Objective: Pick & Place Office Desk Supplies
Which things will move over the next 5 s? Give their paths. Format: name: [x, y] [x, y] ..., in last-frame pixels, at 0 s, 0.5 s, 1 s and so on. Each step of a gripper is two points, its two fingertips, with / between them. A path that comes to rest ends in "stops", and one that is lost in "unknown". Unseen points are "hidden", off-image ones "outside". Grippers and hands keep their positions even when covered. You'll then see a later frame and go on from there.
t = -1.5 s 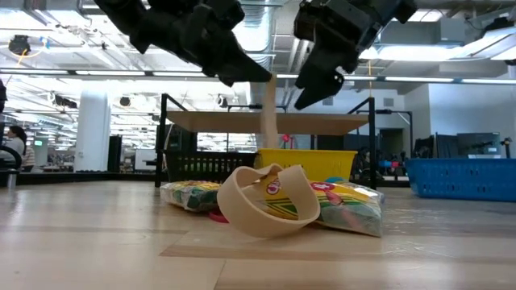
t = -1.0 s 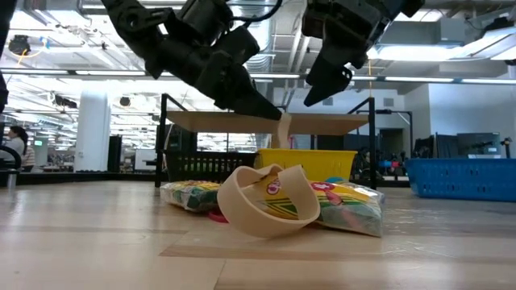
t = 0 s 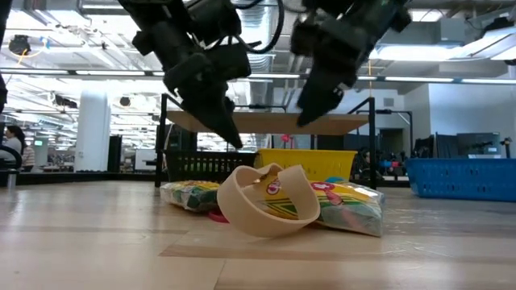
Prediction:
yellow plastic basket: [306, 168] [308, 168] [310, 168] [312, 168] [326, 172] [326, 172] [326, 172] [326, 172] [326, 173] [334, 174] [353, 176]
black plastic basket: [211, 169] [198, 170] [185, 172] [173, 173] [168, 173] [166, 173] [164, 173] [163, 172] [163, 172] [159, 172] [149, 172]
robot's left gripper: [240, 148]/[236, 145] [204, 171]/[200, 170] [177, 187]/[172, 187] [172, 166]/[166, 164] [158, 169]/[152, 168] [178, 162]/[173, 161] [211, 137]/[208, 135] [197, 150]/[193, 148] [173, 160]/[168, 158] [154, 164]/[148, 163] [140, 166]/[133, 165]
robot's right gripper: [296, 109]/[297, 126] [308, 161]/[309, 167] [320, 166]/[320, 170] [336, 172]/[334, 175] [352, 161]/[348, 165] [318, 117]/[319, 129] [306, 126]/[309, 135] [313, 155]/[314, 159] [334, 174]/[333, 174] [352, 177]/[346, 177] [374, 181]/[364, 180]

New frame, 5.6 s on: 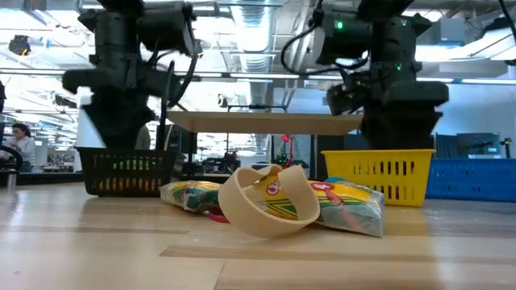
wide beige rubber band: [268, 201] [268, 201] [268, 201] [268, 201] [268, 201] [266, 184] [266, 187] [267, 194] [268, 201] stops
thin red rubber band: hidden hidden hidden hidden hidden [278, 79] [285, 69] [294, 57] [308, 57] [335, 97] hidden
robot's left gripper: [128, 162]/[120, 160] [184, 63]/[174, 53] [247, 135]/[240, 133] [253, 177]/[234, 169] [239, 176]/[236, 174] [266, 76]/[266, 76] outside outside outside [238, 19]/[231, 9] [226, 58]/[216, 46]
robot's right gripper: [398, 178]/[382, 178] [324, 34]/[314, 69] [324, 5]/[315, 43] [330, 15]/[319, 50] [330, 15]/[319, 50] [329, 31]/[323, 59] outside/[301, 35] outside/[285, 29] [292, 23]/[292, 24] [339, 98]/[339, 98] [371, 128]/[361, 138]

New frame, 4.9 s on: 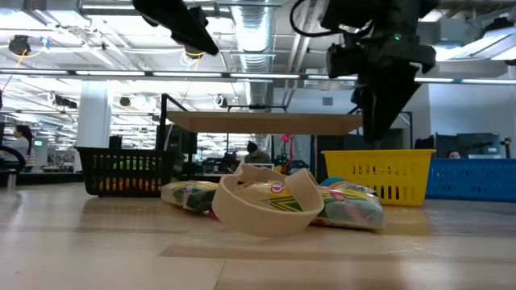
wide beige rubber band: [268, 201] [268, 201] [268, 200] [270, 199] [270, 199] [268, 200] [271, 199] [277, 196] [276, 120] [295, 62] [301, 34]
robot's left gripper: [218, 54]/[207, 43] [266, 108]/[257, 94] [266, 164]/[264, 145] [272, 196]/[272, 179] [276, 149]/[276, 147] [279, 148]/[279, 141] [266, 170]/[271, 146] [278, 199]/[279, 192] [295, 53]/[295, 52] [305, 19]/[305, 19] outside
robot's right gripper: [374, 139]/[366, 143] [358, 16]/[339, 62] [365, 13]/[346, 57] [364, 14]/[344, 58] [363, 13]/[344, 58] [364, 15]/[345, 59] [365, 15]/[346, 59] [365, 15]/[346, 59] [363, 13]/[344, 58] outside/[325, 39] outside/[316, 39]

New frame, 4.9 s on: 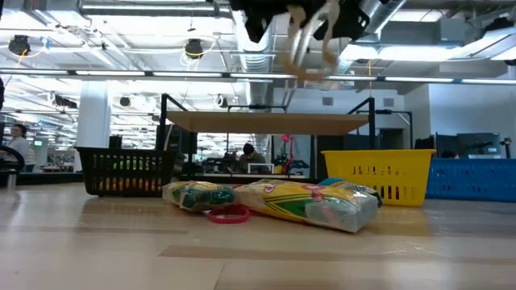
wide beige rubber band: [310, 42] [262, 4] [252, 16] [264, 39] [254, 42] [252, 47] [244, 51] [246, 50] [248, 49] [253, 59] [265, 113]
robot's left gripper: outside outside [246, 1]/[246, 0] [240, 14]/[240, 13] [236, 13]/[236, 11] [236, 14]/[236, 8] [236, 17]/[236, 9] [236, 17]/[236, 10] [236, 16]/[236, 8] [236, 13]/[236, 5] [236, 18]/outside
robot's right gripper: outside/[315, 38] outside/[306, 30] outside/[289, 19] [271, 12]/[275, 33] [255, 42]/[257, 61] [253, 24]/[251, 49] [234, 42]/[237, 65] [236, 56]/[241, 72] [238, 61]/[238, 61] [241, 70]/[241, 70] [244, 78]/[244, 78]

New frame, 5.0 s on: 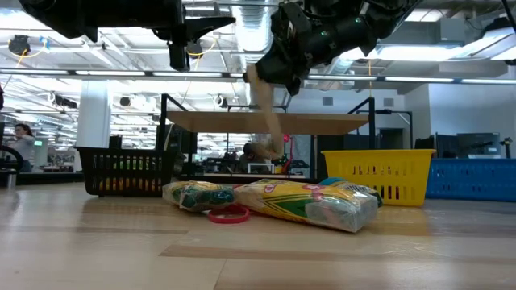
wide beige rubber band: [265, 113] [268, 107] [321, 115] [322, 137] [324, 159] stops
blue rubber band: [331, 183] [331, 183] [331, 183] [331, 183] [331, 183] [331, 183] [333, 183] [334, 183] [335, 183] [337, 183] [341, 124]
crayon box with barcode: [347, 196] [347, 196] [347, 196] [347, 196] [347, 196] [347, 196] [349, 196] [352, 196] [353, 197] [353, 196] [358, 198]
robot's left gripper: [236, 18]/outside [236, 24]/outside [234, 49]/[234, 18] [226, 78]/[227, 57] [224, 77]/[223, 57] [249, 122]/[245, 103] [311, 176]/[311, 166] [322, 169]/[322, 168] [286, 120]/[285, 117] [318, 201]/[321, 196] [328, 150]/[328, 149]
robot's right gripper: [244, 78]/[244, 78] [251, 91]/[251, 91] [313, 98]/[313, 98] [355, 117]/[355, 117] [367, 115]/[369, 121] outside/[314, 36] [330, 11]/[323, 45] [328, 15]/[323, 45] [319, 32]/[323, 48] stops

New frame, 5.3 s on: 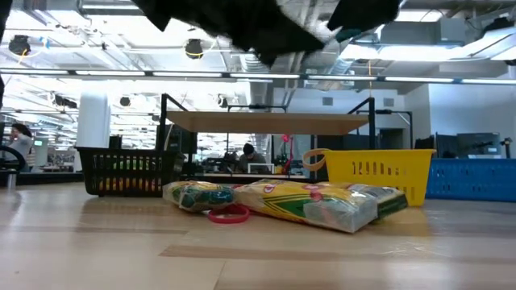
blue rubber band: [343, 36] [351, 35] [359, 34] [331, 86] hidden hidden hidden hidden hidden hidden hidden
green and yellow Crayola pack: [199, 196] [199, 196] [199, 196] [199, 196] [199, 196] [199, 196] [199, 196] [199, 196] [198, 197] [210, 186] [223, 175]
robot's left gripper: [323, 46]/[323, 46] [344, 107]/[344, 106] [347, 54]/[346, 35] outside [148, 112]/[126, 97] [182, 150]/[148, 158] [204, 168]/[167, 179] [222, 166]/[170, 182] [219, 190]/[171, 205] [223, 189]/[188, 201] [225, 188]/[194, 200]
robot's right gripper: [327, 30]/[335, 41] [346, 3]/[355, 17] [351, 15]/[360, 29] [319, 98]/[322, 106] [310, 59]/[312, 90] [298, 28]/[302, 65] stops

